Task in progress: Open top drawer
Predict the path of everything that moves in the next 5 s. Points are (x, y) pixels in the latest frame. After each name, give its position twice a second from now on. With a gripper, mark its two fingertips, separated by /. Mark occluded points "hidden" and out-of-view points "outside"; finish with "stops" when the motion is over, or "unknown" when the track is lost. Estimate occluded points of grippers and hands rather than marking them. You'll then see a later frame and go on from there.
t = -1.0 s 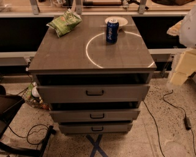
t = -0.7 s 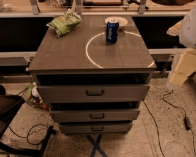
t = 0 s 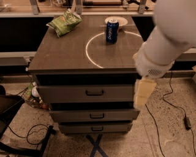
gray top drawer with black handle: (93, 90) (93, 90) (93, 90) (93, 90) (93, 90) (93, 90) (93, 91) (93, 94) (93, 97) stops
robot gripper with yellow fingers: (138, 107)/(134, 58) (119, 123)/(118, 75) (109, 129)/(108, 84) (103, 131)/(102, 89) (101, 129)/(99, 88) (100, 124)/(99, 89) (99, 113)/(98, 94) (98, 105)/(98, 101) (98, 107)/(98, 104) (100, 106)/(100, 103) (106, 104)/(106, 101)

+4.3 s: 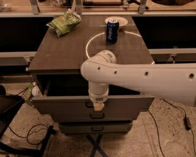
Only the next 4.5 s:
gray top drawer with black handle: (93, 97) (93, 97) (93, 98) (93, 98) (93, 98) (93, 98) (93, 98) (93, 100) (93, 104) (93, 109)
robot gripper with yellow fingers: (98, 107)/(98, 104) (104, 105)/(104, 102) (111, 103)/(110, 100) (115, 100)/(115, 97) (116, 96)/(115, 93) (116, 92)/(116, 89) (115, 94)/(114, 91) (113, 99)/(113, 96) (115, 105)/(114, 103) (116, 115)/(116, 112)

